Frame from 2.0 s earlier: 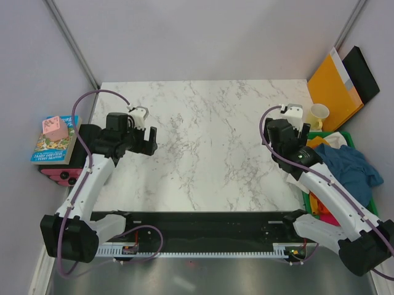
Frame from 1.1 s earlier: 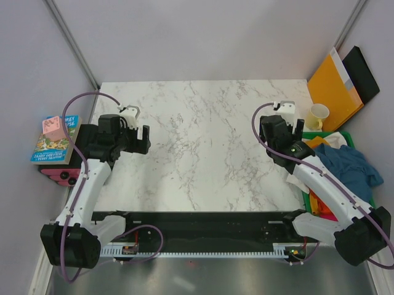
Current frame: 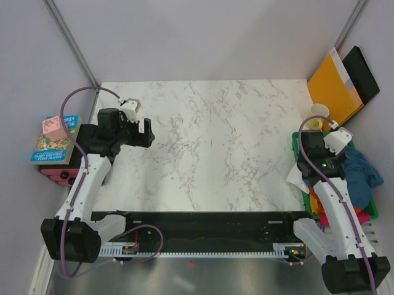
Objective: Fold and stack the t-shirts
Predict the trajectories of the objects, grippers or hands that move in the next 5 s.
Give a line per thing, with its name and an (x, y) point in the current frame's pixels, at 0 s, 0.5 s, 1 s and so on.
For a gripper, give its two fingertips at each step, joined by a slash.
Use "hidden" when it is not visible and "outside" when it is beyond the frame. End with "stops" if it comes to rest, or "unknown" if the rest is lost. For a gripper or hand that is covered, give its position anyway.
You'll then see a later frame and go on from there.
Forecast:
blue t-shirt: (345, 175) (345, 175) (344, 175) (334, 159) (325, 144) (317, 132) (316, 141) (312, 149) (309, 157) (307, 161) (305, 161)
orange t-shirt: (329, 187) (328, 184) (328, 184) (325, 176) (323, 167) (319, 160) (314, 167) (314, 171) (320, 173) stops
robot's left gripper: (134, 133)/(154, 136) (134, 133)/(154, 137) (135, 134)/(154, 138) (135, 135)/(154, 138) (135, 135)/(154, 138) (135, 136)/(154, 139) (137, 138)/(156, 141) (143, 139)/(161, 143) stops
robot's right gripper: (311, 153)/(328, 166) (318, 161)/(331, 174) (317, 167)/(317, 167) (301, 124)/(301, 124) (312, 125)/(312, 125) (343, 157)/(343, 157) (338, 172)/(338, 172) (332, 155)/(347, 175) (302, 140)/(322, 149) (292, 136)/(313, 139) (297, 146)/(315, 149)

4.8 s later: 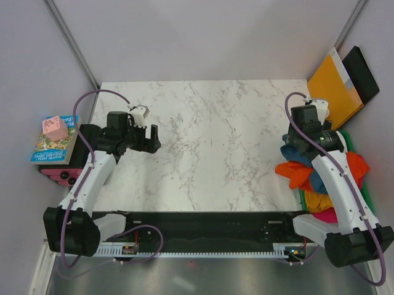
blue t-shirt: (307, 161) (303, 160) (256, 135) (207, 136) (194, 153) (197, 149) stops
orange t-shirt: (321, 173) (320, 173) (313, 173) (309, 173) (310, 173) (310, 173) (310, 173) (310, 173) (310, 173) (311, 171) (315, 167)
robot's left gripper: (142, 140)/(160, 145) (141, 141)/(159, 145) (140, 141)/(159, 146) (136, 140)/(155, 145) (132, 140)/(152, 144) (134, 142)/(153, 145) (139, 143)/(157, 147) (141, 143)/(159, 147) stops
robot's right gripper: (297, 139)/(317, 143) (304, 149)/(304, 149) (275, 97)/(275, 97) (202, 117)/(202, 117) (199, 130)/(200, 130) (210, 120)/(231, 116) (268, 142)/(290, 145) (271, 160)/(292, 161) (269, 173)/(283, 176) (291, 151)/(291, 151) (358, 147)/(358, 147)

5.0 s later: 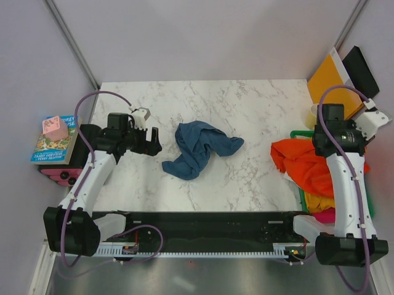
blue t-shirt: (198, 148) (198, 148) (198, 148) (198, 148) (199, 148) (201, 149) (201, 151) (201, 152) (204, 150) (205, 150) (206, 143)
orange t-shirt: (315, 167) (317, 171) (322, 174) stops
robot's left gripper: (143, 143)/(161, 148) (146, 144)/(164, 149) (147, 144)/(165, 150) (146, 143)/(164, 149) (144, 143)/(162, 149) (141, 145)/(159, 149) (142, 145)/(160, 150) (142, 146)/(160, 150) (159, 152)/(173, 156) (164, 155)/(175, 159) (170, 155)/(170, 155)
robot's right gripper: (361, 150)/(361, 150) (352, 160)/(366, 179) (305, 129)/(326, 143) (259, 151)/(280, 151) (226, 134)/(245, 132) (232, 143)/(238, 143) (234, 149)/(244, 149) (239, 155)/(239, 155) (243, 130)/(243, 130) (246, 136)/(246, 136) (248, 139)/(248, 139)

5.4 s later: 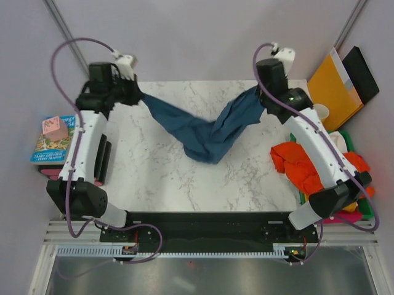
blue t-shirt: (206, 125) (206, 91) (206, 123) (206, 130) (206, 130) (206, 130) (206, 130) (206, 132) (207, 136) stops
robot's left gripper: (144, 96)/(144, 96) (120, 106)/(120, 106) (117, 119)/(135, 118) (129, 123)/(147, 124) (132, 131)/(149, 132) (133, 131)/(150, 133) (135, 133)/(152, 134) (136, 135)/(153, 136) (142, 137)/(159, 140) stops
robot's right gripper: (267, 88)/(267, 88) (282, 111)/(282, 111) (271, 120)/(286, 124) (248, 138)/(256, 138) (245, 128)/(252, 130) (250, 125)/(258, 128) (251, 128)/(253, 128) (250, 119)/(250, 119) (252, 138)/(254, 138) (260, 134)/(272, 138) (254, 135)/(262, 138)

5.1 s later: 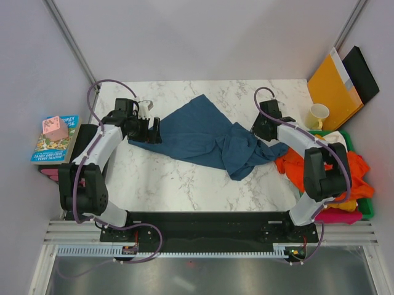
blue t-shirt: (208, 138) (208, 138) (208, 138) (208, 138) (208, 138) (208, 138) (204, 136) (199, 132) (201, 132) (201, 132) (209, 119)
robot's left gripper: (144, 139)/(161, 141) (143, 145)/(160, 147) (148, 140)/(152, 140) (142, 141)/(157, 143) (125, 142)/(140, 140) (136, 141)/(136, 141) (132, 116)/(132, 116) (132, 112)/(132, 112) (135, 125)/(135, 125) (136, 130)/(136, 130) (132, 112)/(132, 112)
robot's right gripper: (253, 132)/(261, 136) (241, 119)/(251, 122) (245, 127)/(255, 130) (247, 138)/(257, 140) (249, 142)/(259, 144) (249, 144)/(260, 146) (249, 144)/(260, 146) (245, 144)/(254, 147) (237, 124)/(246, 128) (237, 129)/(238, 129) (250, 66)/(250, 66)

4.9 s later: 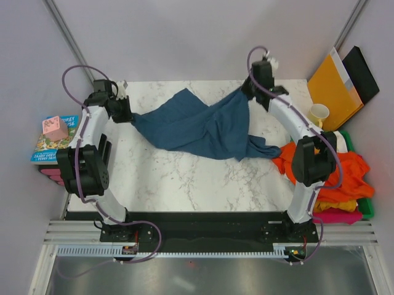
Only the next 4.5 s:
blue t-shirt: (204, 127) (206, 113) (199, 114) (199, 124) (200, 133) stops
robot's left gripper: (134, 120)/(134, 120) (122, 90)/(122, 90) (127, 126)/(127, 126) (130, 146)/(130, 146) (126, 143)/(138, 143) (129, 144)/(139, 143) (129, 145)/(139, 144) stops
robot's right gripper: (244, 87)/(244, 87) (267, 41)/(267, 41) (266, 101)/(266, 101) (269, 140)/(269, 140) (264, 132)/(275, 136) (255, 154)/(263, 157) (259, 167)/(259, 167) (259, 164)/(267, 167) (269, 164)/(275, 168) (265, 163)/(270, 167)

